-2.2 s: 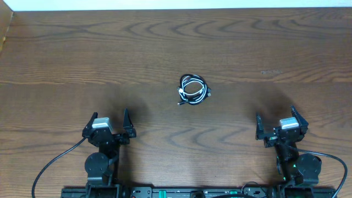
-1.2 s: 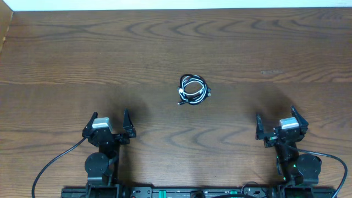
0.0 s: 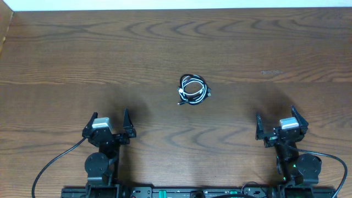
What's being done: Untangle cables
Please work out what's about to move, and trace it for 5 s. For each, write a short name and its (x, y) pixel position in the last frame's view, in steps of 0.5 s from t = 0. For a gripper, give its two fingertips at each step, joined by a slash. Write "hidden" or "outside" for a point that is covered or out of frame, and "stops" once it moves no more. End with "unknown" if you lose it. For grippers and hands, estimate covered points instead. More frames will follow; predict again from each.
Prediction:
robot's left gripper: (98, 113)/(127, 110) (98, 113)/(127, 110) (98, 113)/(127, 110) (97, 113)/(126, 110) (89, 108)/(120, 105) (95, 102)/(126, 101) (101, 83)/(132, 81) (121, 79)/(146, 74) (139, 81)/(139, 81) (152, 81)/(154, 81) (145, 84)/(163, 76)
robot's right gripper: (258, 113)/(289, 107) (258, 113)/(289, 107) (258, 113)/(289, 107) (258, 113)/(290, 107) (258, 113)/(290, 106) (256, 111)/(287, 103) (253, 87)/(283, 74) (249, 52)/(271, 46) (256, 51)/(257, 51) (253, 50)/(259, 48) (224, 62)/(235, 59)

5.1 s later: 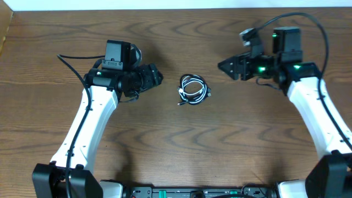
robot's left gripper: (145, 84)/(162, 76) (153, 80)/(154, 80) (152, 80)/(153, 80) (145, 82)/(153, 78) (136, 85)/(159, 75) (136, 85)/(159, 75) (136, 85)/(159, 75) (136, 85)/(159, 75) (136, 85)/(159, 75) (134, 77)/(158, 67) (140, 89)/(164, 81)
robot's right gripper: (218, 65)/(230, 61) (209, 65)/(221, 61) (209, 64)/(229, 59) (203, 68)/(224, 62) (201, 70)/(222, 64) (201, 70)/(222, 64) (201, 70)/(222, 64) (201, 70)/(222, 64) (201, 70)/(222, 64) (204, 72)/(225, 66) (214, 79)/(221, 78)

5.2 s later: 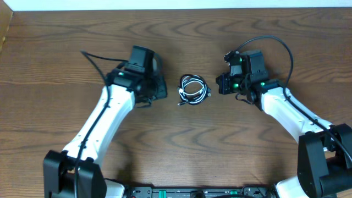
robot's left gripper: (157, 92)/(166, 90) (155, 93)/(180, 89) (169, 99)/(179, 97) (170, 95)/(181, 93) (170, 94)/(182, 91) (163, 93)/(179, 90) (160, 92)/(177, 88) stops
robot's right gripper: (217, 80)/(217, 80) (209, 80)/(222, 79) (202, 82)/(209, 81) (202, 83)/(210, 82) (202, 83)/(211, 82) (200, 83)/(213, 82) (199, 83)/(214, 82) (199, 83)/(215, 81) (199, 83)/(215, 81) (201, 83)/(212, 82) (203, 83)/(209, 82)

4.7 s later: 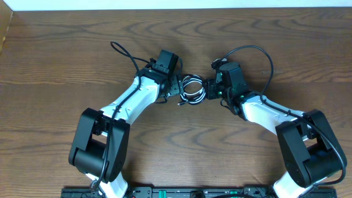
coiled black cable: (194, 89) (194, 89) (194, 89) (194, 89) (194, 89) (192, 91) (188, 95) (184, 99) (178, 101) (174, 102) (174, 102)
coiled white cable: (193, 90) (193, 90) (193, 90) (193, 90) (193, 90) (191, 92) (187, 96) (183, 99) (177, 101) (174, 102) (173, 102)
robot's left gripper: (159, 91)/(179, 87) (159, 91)/(179, 87) (163, 91)/(174, 89) (165, 88)/(170, 87) (168, 88)/(174, 87) (173, 89)/(180, 88) (166, 89)/(176, 88) (164, 92)/(175, 91) (155, 90)/(167, 88) (150, 93)/(161, 89) (157, 100)/(167, 96)
robot's right gripper: (203, 83)/(210, 82) (205, 83)/(207, 82) (206, 83)/(206, 83) (201, 84)/(210, 83) (201, 83)/(210, 82) (203, 89)/(203, 89) (190, 96)/(201, 96) (191, 93)/(201, 93) (188, 97)/(193, 97) (178, 98)/(189, 96) (181, 96)/(189, 95)

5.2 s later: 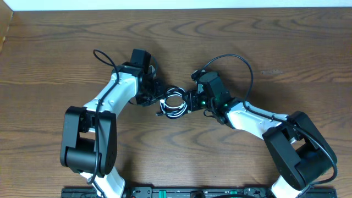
robot's left gripper: (157, 100)/(167, 96) (161, 101)/(164, 100) (161, 98)/(162, 97) (155, 98)/(162, 95) (156, 105)/(165, 103) (162, 106)/(171, 105) (168, 109)/(177, 109) (169, 111)/(175, 111) (169, 112)/(174, 112) (169, 114)/(174, 114) (170, 111)/(174, 111)

